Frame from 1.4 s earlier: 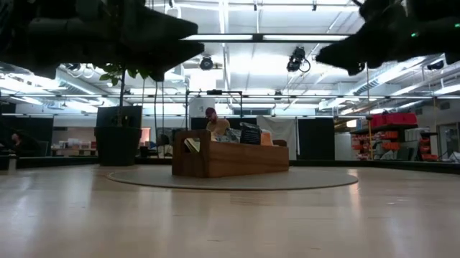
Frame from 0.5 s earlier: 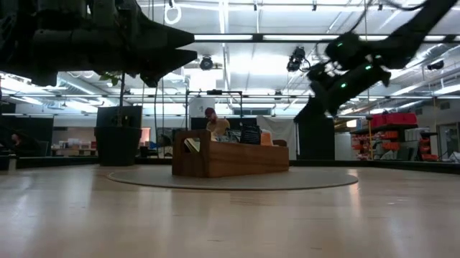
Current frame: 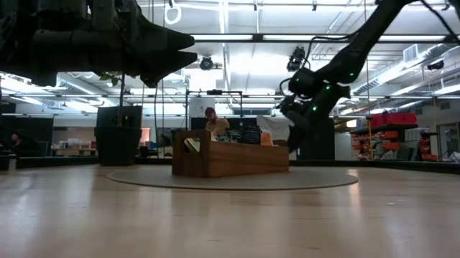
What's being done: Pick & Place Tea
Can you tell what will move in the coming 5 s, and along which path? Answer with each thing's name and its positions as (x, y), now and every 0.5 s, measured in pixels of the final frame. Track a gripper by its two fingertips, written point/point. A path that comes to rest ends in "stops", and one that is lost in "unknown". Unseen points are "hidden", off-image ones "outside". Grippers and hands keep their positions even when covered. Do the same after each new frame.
yellow tea packet: hidden hidden hidden (286, 167) (305, 167) (338, 170) (345, 171) (352, 172) (352, 172) (352, 171) (352, 166)
robot's right gripper: (284, 152)/(284, 152) (287, 162)/(287, 162) (286, 167)/(286, 167) (305, 172)/(305, 172) (330, 174)/(330, 174) (366, 177)/(366, 177) (366, 163)/(366, 163) (358, 165)/(352, 157) (357, 174)/(351, 162) (351, 175)/(347, 168) (353, 175)/(353, 175)

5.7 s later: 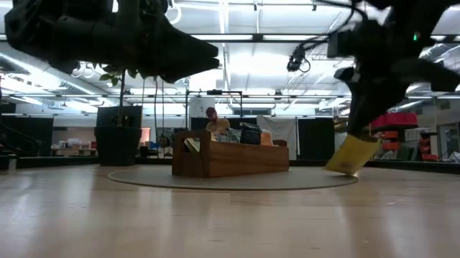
yellow tea packet: (352, 153) (336, 115) (317, 99) (296, 89) (276, 79) (281, 79) (266, 74) (235, 82) (213, 109) (210, 128) (210, 134)
robot's left gripper: (219, 62)/(217, 51) (238, 60)/(238, 51) (251, 56)/(253, 47) (274, 60)/(279, 52) (277, 58)/(282, 50) (276, 59)/(280, 55) (269, 54)/(269, 54) (225, 64)/(225, 64) (208, 94)/(208, 94) (199, 105)/(200, 105) (195, 116)/(196, 115)
robot's right gripper: (350, 135)/(350, 135) (335, 90)/(335, 90) (303, 50)/(303, 50) (297, 54)/(297, 54) (281, 51)/(281, 51) (279, 49)/(279, 49) (276, 27)/(273, 28) (304, 1)/(300, 6) (310, 25)/(307, 28) stops

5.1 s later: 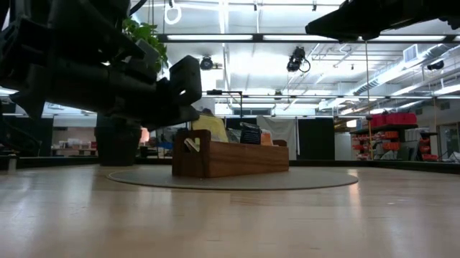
yellow tea packet: (210, 135) (206, 151) stops
robot's left gripper: (195, 117)/(198, 115) (200, 108)/(208, 104) (239, 96)/(244, 92) (254, 66)/(255, 62) (195, 69)/(194, 65) (161, 60)/(160, 56) (152, 59)/(151, 56) (138, 58)/(136, 55) (123, 46)/(120, 43) (117, 56)/(113, 52) (111, 63)/(108, 61)
robot's right gripper: (309, 26)/(306, 28) (309, 28)/(306, 30) (316, 25)/(311, 28) (337, 23)/(331, 28) (349, 46)/(344, 49) (355, 51)/(349, 54) (356, 57)/(351, 59) (365, 49)/(360, 53) (386, 33)/(378, 37) (403, 34)/(393, 38) (399, 36)/(390, 40)

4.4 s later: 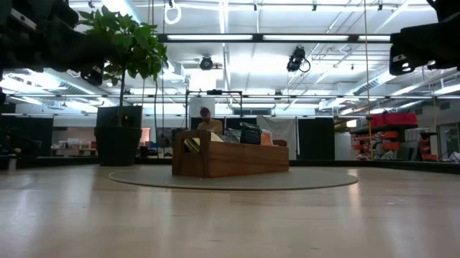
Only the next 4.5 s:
robot's left gripper: (117, 48)/(113, 45) (110, 62)/(106, 59) (105, 49)/(101, 47) (99, 41)/(94, 39) (102, 45)/(97, 42) stops

